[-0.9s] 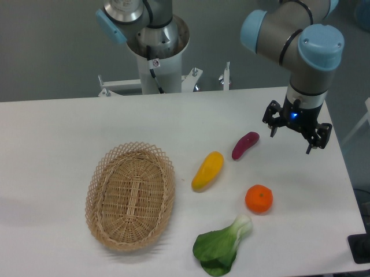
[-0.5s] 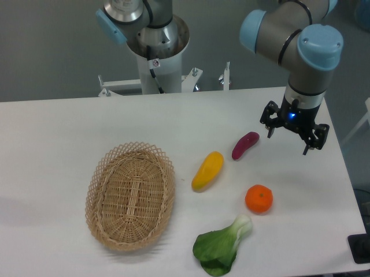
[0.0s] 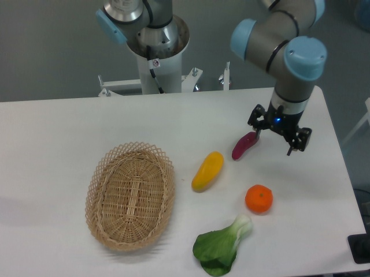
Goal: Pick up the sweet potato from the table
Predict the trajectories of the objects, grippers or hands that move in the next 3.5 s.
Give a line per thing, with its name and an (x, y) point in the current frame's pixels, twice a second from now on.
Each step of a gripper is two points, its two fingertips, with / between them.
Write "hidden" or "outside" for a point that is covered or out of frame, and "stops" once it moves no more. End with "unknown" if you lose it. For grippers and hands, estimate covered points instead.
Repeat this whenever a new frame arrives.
purple sweet potato: (245, 145) (245, 145) (245, 145) (245, 145) (245, 148) (259, 155) (261, 160) (256, 163)
gripper: (287, 151)/(258, 135) (274, 156)/(247, 142) (262, 148)/(239, 131) (254, 147)/(232, 130) (250, 145)/(245, 142) (265, 147)/(260, 144) (270, 156)/(264, 154) (259, 160)/(253, 158)

